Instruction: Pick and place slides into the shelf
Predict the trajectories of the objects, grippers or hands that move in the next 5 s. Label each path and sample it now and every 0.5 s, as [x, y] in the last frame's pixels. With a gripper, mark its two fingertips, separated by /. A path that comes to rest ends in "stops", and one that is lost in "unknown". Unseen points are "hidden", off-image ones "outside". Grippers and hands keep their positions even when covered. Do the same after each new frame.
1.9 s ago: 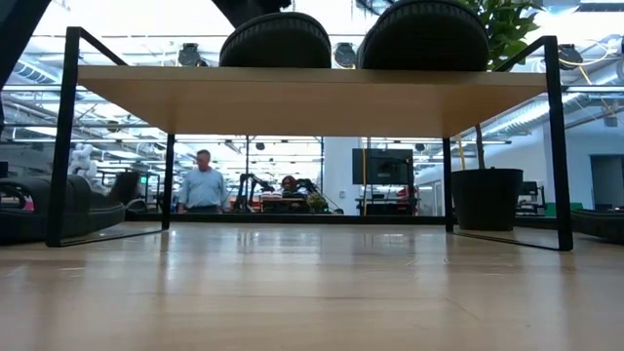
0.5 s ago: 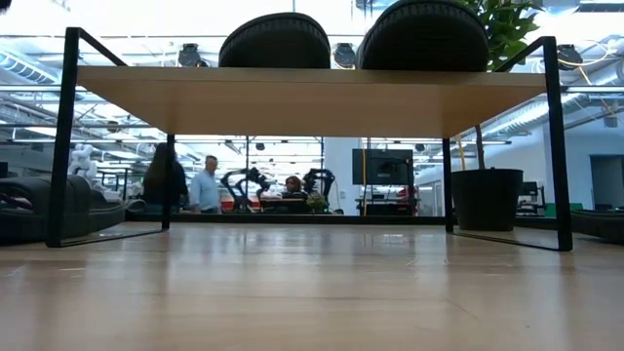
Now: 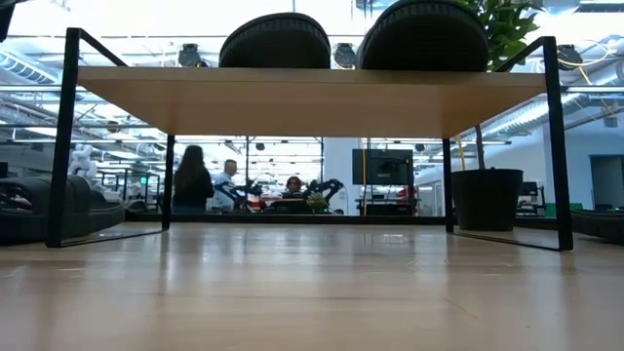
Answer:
robot's right gripper: outside outside outside outside outside [434, 13]/[434, 13] [428, 19]/[428, 19] outside outside outside outside

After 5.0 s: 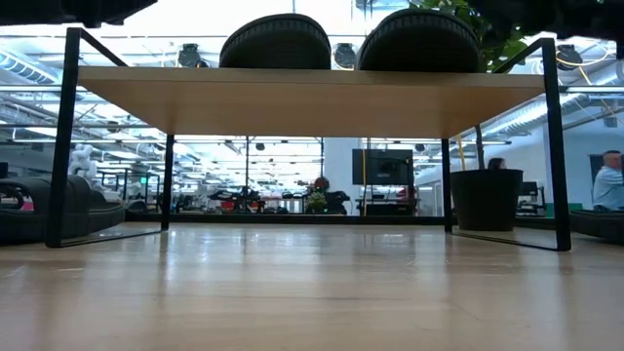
robot's left gripper: outside [148, 30]/[148, 30] [153, 51]/[153, 51] [154, 49]/[153, 49] [154, 50]/[154, 50] [155, 60]/[154, 60] [155, 67]/[154, 67] [155, 61]/[154, 61] stops
robot's right gripper: outside [490, 5]/[490, 5] outside [492, 14]/[492, 14] [487, 16]/[487, 16] [485, 34]/[479, 40] [536, 86]/[524, 94] [621, 103]/[603, 118] outside/[613, 116] outside outside

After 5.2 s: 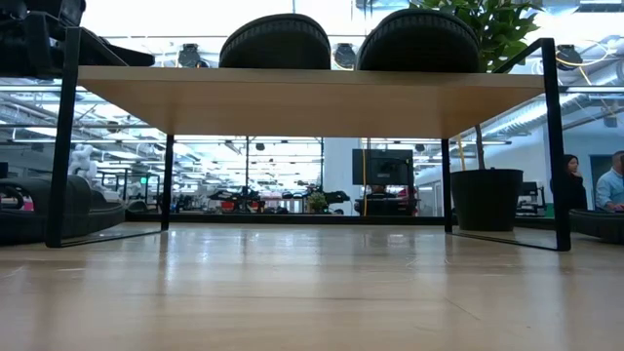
robot's left gripper: [155, 62]/[154, 61] [155, 62]/[154, 62] [155, 64]/[154, 64] [155, 67]/[154, 67] [155, 67]/[154, 67] [155, 67]/[154, 67] [155, 69]/[154, 69] [154, 79]/[153, 79] stops

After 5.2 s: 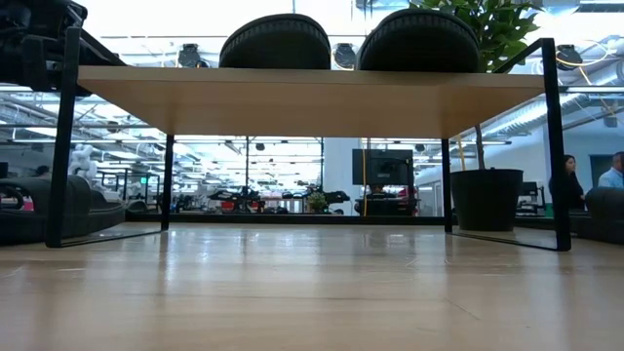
black slide sandal: [610, 217] [615, 218] [619, 220] [615, 220] [582, 217] [536, 184] [509, 174] [496, 185] [483, 195] [485, 217] [484, 221]
black slide sandal: [418, 43] [418, 43] [418, 43] [418, 43] [418, 43] [418, 43] [416, 45] [412, 48] [409, 52] stops
robot's right gripper: outside outside outside outside outside [622, 134]/[622, 134] [465, 126]/[465, 126] [470, 180]/[470, 180] [473, 177]/[473, 176] [476, 205]/[476, 204] [470, 218]/[470, 200]

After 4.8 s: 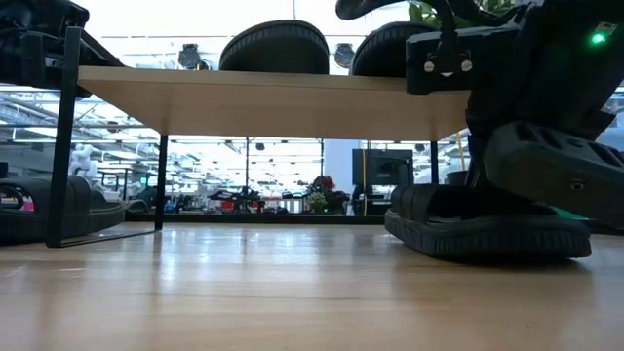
black slide sandal: [484, 221] [484, 221] [484, 221] [484, 221] [465, 220] [451, 219] stops
robot's left gripper: [154, 79]/[153, 79] [154, 79]/[153, 79] [154, 81]/[153, 81] [154, 81]/[153, 81] [154, 81]/[153, 81] [154, 80]/[153, 81] [154, 81]/[153, 81] [153, 52]/[152, 52] [158, 60]/[158, 60] stops
robot's right gripper: [474, 216]/[474, 206] [472, 175]/[472, 160] [576, 147]/[574, 147] [589, 248]/[589, 248] [526, 224]/[526, 224] [500, 194]/[500, 194] outside [502, 27]/[502, 27] [517, 100]/[517, 100] [500, 94]/[500, 94] [503, 93]/[503, 93]

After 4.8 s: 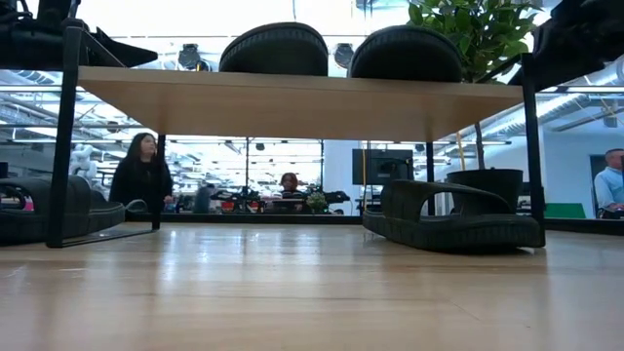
black slide sandal: [406, 56] [399, 50] [399, 50] [399, 50] [399, 50] [399, 50] [402, 46] [409, 40] stops
wooden shelf with black metal frame: [297, 123] [294, 120] [293, 120] [293, 120] [293, 120] [293, 120] [299, 119] [311, 117] stops
robot's left gripper: [157, 56]/[157, 56] [158, 58]/[158, 58] [155, 80]/[155, 80] [150, 82]/[150, 82] [133, 63]/[133, 63] [129, 102]/[129, 101] [149, 122]/[149, 121] [163, 122]/[163, 121] [151, 131]/[151, 131] [154, 100]/[154, 100] outside
robot's right gripper: [501, 98]/[501, 98] [510, 84]/[510, 84] [502, 80]/[502, 80] [502, 80]/[502, 80] [502, 81]/[502, 81] [507, 85]/[507, 85] [507, 82]/[507, 82] [508, 78]/[508, 78] [509, 84]/[509, 84] [529, 69]/[529, 69] outside

